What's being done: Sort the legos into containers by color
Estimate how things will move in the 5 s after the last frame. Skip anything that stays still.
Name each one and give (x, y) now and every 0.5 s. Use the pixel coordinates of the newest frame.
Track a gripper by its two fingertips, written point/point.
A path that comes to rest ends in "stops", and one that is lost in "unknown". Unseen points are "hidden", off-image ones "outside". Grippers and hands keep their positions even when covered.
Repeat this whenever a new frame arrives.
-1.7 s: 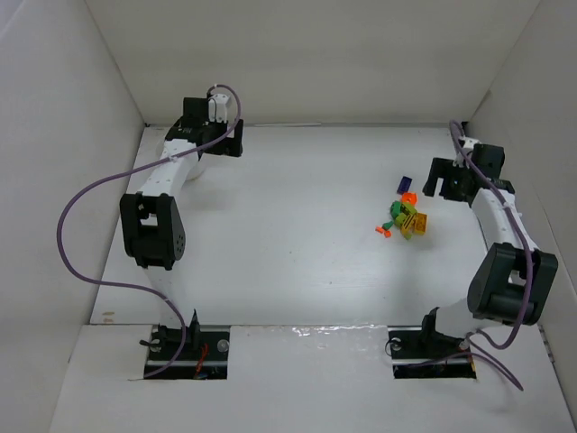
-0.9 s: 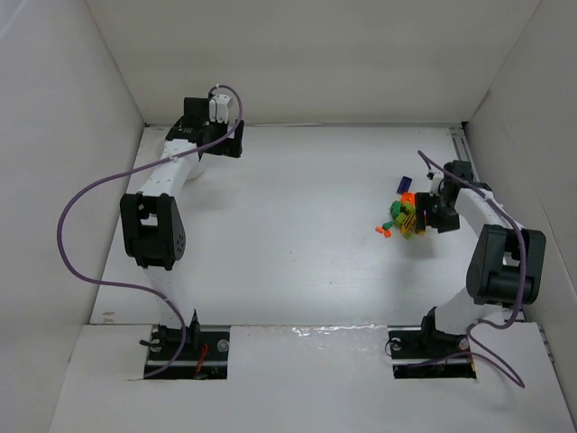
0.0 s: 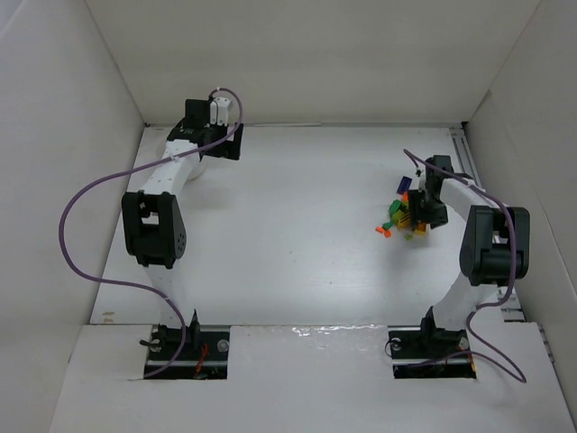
yellow lego brick: (420, 224) (389, 204) (358, 185) (329, 168) (310, 163) (302, 160) (300, 159) (300, 156) (298, 154) (290, 152) (252, 147)
robot's left gripper: (211, 148)/(240, 154) (214, 147)/(242, 152) (238, 145)/(259, 151) (267, 140)/(282, 144) (283, 145)/(296, 148) (291, 141)/(300, 146) (293, 145)/(301, 149) (296, 147)/(301, 149) (297, 148)/(301, 150) (297, 147)/(300, 148) (236, 139)/(242, 139)
robot's right gripper: (415, 228)/(431, 228) (418, 230)/(428, 230) (387, 179)/(395, 176) (328, 179)/(335, 173) (311, 175)/(318, 169) (303, 173)/(310, 166) (304, 166)/(311, 160) (303, 163)/(310, 156) (300, 162)/(307, 155) (297, 170)/(313, 154) (327, 168)/(346, 155)

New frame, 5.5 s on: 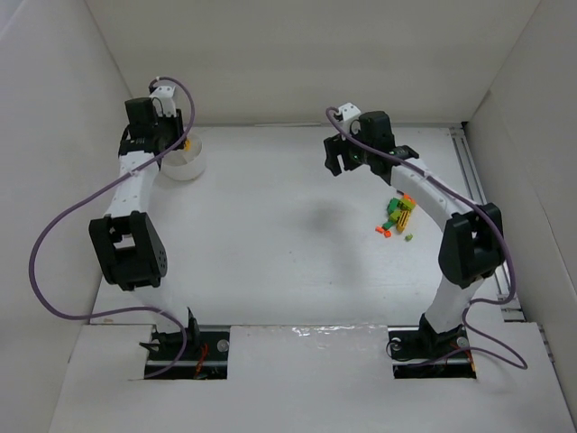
yellow lego brick: (184, 144) (177, 144) (187, 145) (191, 139) (192, 141) (194, 144) (193, 151) (193, 153) hidden hidden hidden
robot's left gripper: (178, 136)/(185, 136) (165, 140)/(173, 140) (186, 139)/(193, 139) (184, 130)/(191, 131) (186, 133)/(193, 134) (189, 138)/(196, 139) (189, 138)/(200, 139) (188, 126)/(203, 127) (216, 124)/(231, 128) (213, 131)/(228, 135) (212, 130)/(228, 134)
robot's right gripper: (326, 164)/(345, 153) (328, 161)/(347, 151) (327, 163)/(346, 152) (326, 162)/(345, 152) (325, 162)/(344, 152) (325, 162)/(344, 151) (325, 162)/(344, 151) (337, 173)/(357, 166) (393, 195)/(413, 195) (399, 226)/(419, 223) (393, 232)/(413, 230)

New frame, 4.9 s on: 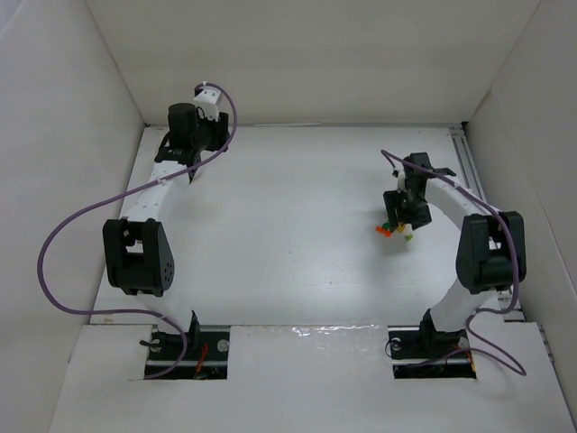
yellow black-striped lego brick: (403, 220) (403, 220) (402, 217) (386, 190) (337, 166) (314, 157) (306, 158) (306, 156) (307, 155) hidden hidden
robot's left gripper: (212, 130)/(228, 134) (212, 130)/(227, 134) (213, 130)/(228, 134) (233, 141)/(244, 144) (264, 145)/(275, 147) (290, 145)/(300, 149) (294, 141)/(304, 145) (299, 142)/(309, 147) (303, 144)/(311, 148) stops
robot's right gripper: (392, 231)/(413, 229) (398, 228)/(412, 226) (405, 226)/(412, 225) (386, 198)/(392, 195) (337, 175)/(342, 171) (314, 166)/(319, 161) (310, 166)/(315, 161) stops

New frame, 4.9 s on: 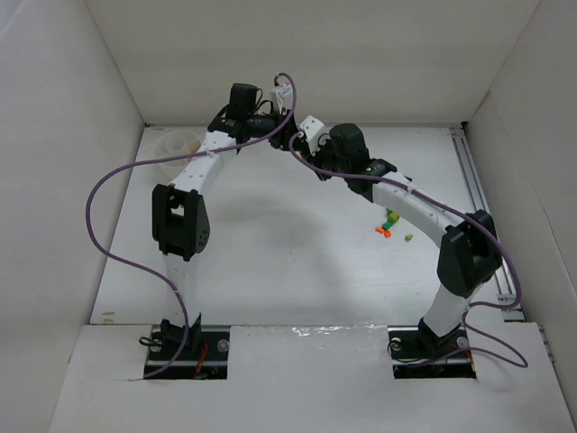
yellow black-striped lego brick: hidden (301, 156) (229, 136) (209, 140) (196, 143) (196, 144) (196, 146) stops
robot's left gripper: (307, 145)/(311, 147) (300, 145)/(305, 147) (222, 126)/(231, 127) (195, 128)/(205, 128) (185, 128)/(195, 127) (185, 133)/(195, 133) (184, 135)/(194, 135) (180, 135)/(198, 134) (201, 119)/(218, 121) (216, 123)/(232, 126) (220, 125)/(236, 128)
robot's right gripper: (310, 163)/(315, 158) (318, 172)/(340, 155) (340, 164)/(365, 153) (337, 165)/(362, 156) (336, 163)/(361, 153) (336, 162)/(361, 153) (335, 161)/(360, 152) (335, 162)/(359, 153) (367, 164)/(390, 161) (410, 195)/(425, 190) (408, 202)/(419, 196)

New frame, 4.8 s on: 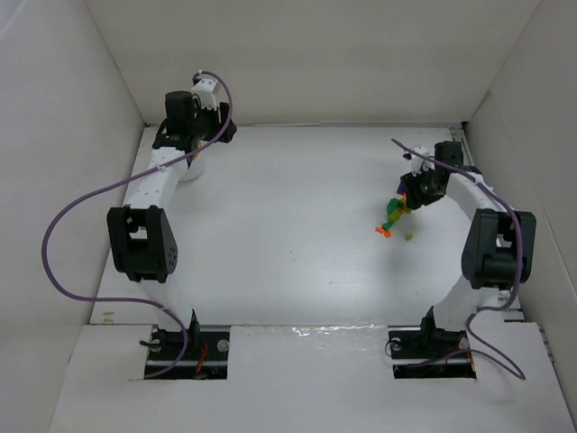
large lime lego brick: (407, 206) (407, 206) (407, 206) (396, 188) (336, 159) (301, 151) (294, 149) (295, 148) (291, 147) (284, 148) (256, 153)
robot's left gripper: (219, 124)/(235, 128) (221, 124)/(236, 127) (222, 123)/(239, 126) (232, 126)/(246, 128) (266, 133)/(277, 134) (279, 136)/(290, 137) (288, 138)/(297, 140) (292, 140)/(299, 142) (297, 141)/(300, 142) (292, 140)/(297, 141) (226, 143)/(234, 144)
robot's right gripper: (408, 205)/(420, 200) (407, 203)/(418, 196) (403, 211)/(413, 205) (402, 206)/(408, 202) (329, 159)/(334, 154) (302, 159)/(306, 153) (296, 155)/(301, 150) (298, 152)/(303, 146) (298, 151)/(303, 145) (299, 173)/(315, 157) (334, 171)/(353, 160)

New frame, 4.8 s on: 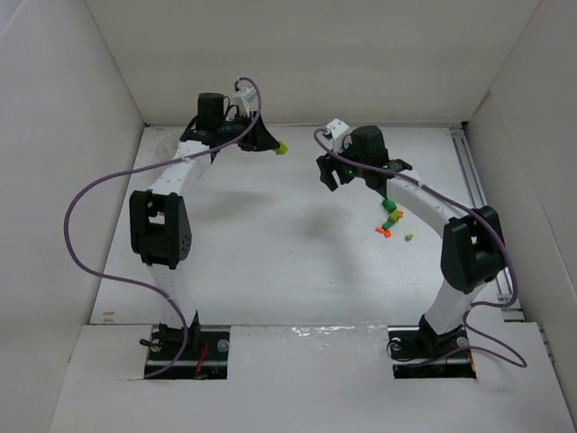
large lime lego brick: (280, 148) (231, 157) (181, 167) (171, 157) (174, 160) stops
robot's left gripper: (273, 143)/(278, 144) (201, 151)/(210, 153) (173, 162)/(182, 163) (164, 151)/(174, 152) (166, 154)/(175, 155) (163, 153)/(178, 155) (163, 126)/(183, 130) (191, 124)/(212, 131) (190, 124)/(213, 131) (192, 127)/(214, 134) (202, 131)/(222, 138)
robot's right gripper: (320, 178)/(338, 163) (330, 167)/(350, 156) (328, 167)/(347, 156) (328, 167)/(347, 156) (327, 166)/(346, 155) (328, 166)/(347, 155) (379, 190)/(392, 183) (393, 219)/(411, 210) (391, 221)/(407, 211) (389, 218)/(401, 210) (387, 211)/(394, 207)

